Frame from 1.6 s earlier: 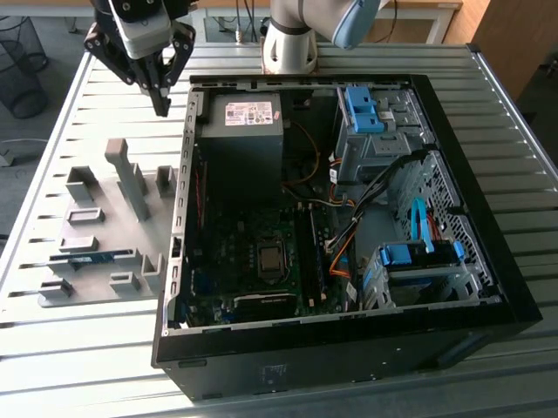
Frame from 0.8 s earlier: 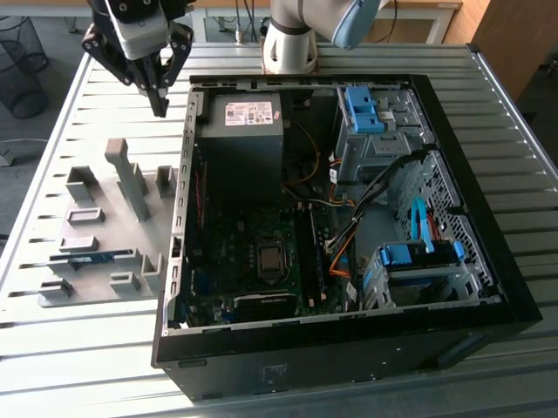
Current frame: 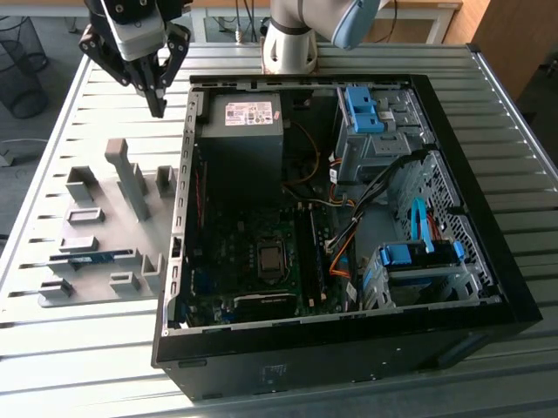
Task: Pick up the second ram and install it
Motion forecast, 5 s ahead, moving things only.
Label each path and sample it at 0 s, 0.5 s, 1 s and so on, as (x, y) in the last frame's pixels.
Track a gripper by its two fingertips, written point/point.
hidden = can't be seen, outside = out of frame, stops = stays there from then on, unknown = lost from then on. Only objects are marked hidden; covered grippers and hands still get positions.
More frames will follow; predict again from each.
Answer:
black two-finger robot gripper: (155, 116)/(160, 116) (154, 116)/(159, 116) (153, 117)/(158, 117) (151, 117)/(156, 117) (149, 117)/(154, 118) (148, 118)/(153, 118) (147, 118)/(153, 118) (146, 118)/(152, 118) (144, 119)/(150, 119) stops

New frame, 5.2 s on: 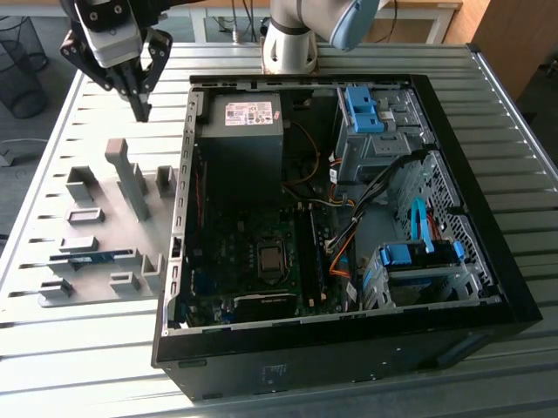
black two-finger robot gripper: (139, 120)/(145, 120) (137, 121)/(142, 121) (134, 122)/(139, 122) (131, 124)/(136, 124) (127, 128)/(133, 128) (120, 132)/(126, 133) (112, 137)/(118, 138) (105, 143)/(111, 144) (98, 150)/(104, 150) (89, 155)/(95, 155) (79, 159)/(86, 159)

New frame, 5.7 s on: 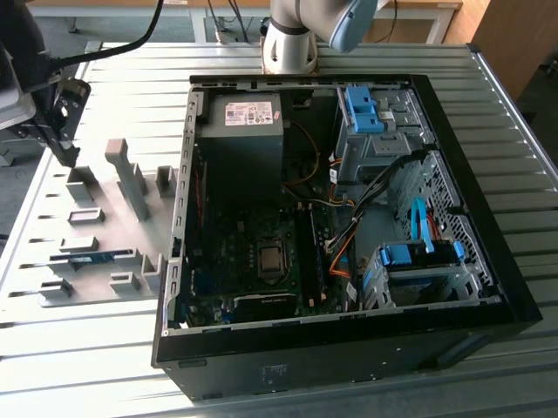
black two-finger robot gripper: (65, 165)/(72, 165) (57, 172)/(64, 172) (46, 177)/(53, 177) (40, 179)/(47, 180) (36, 179)/(43, 180) stops

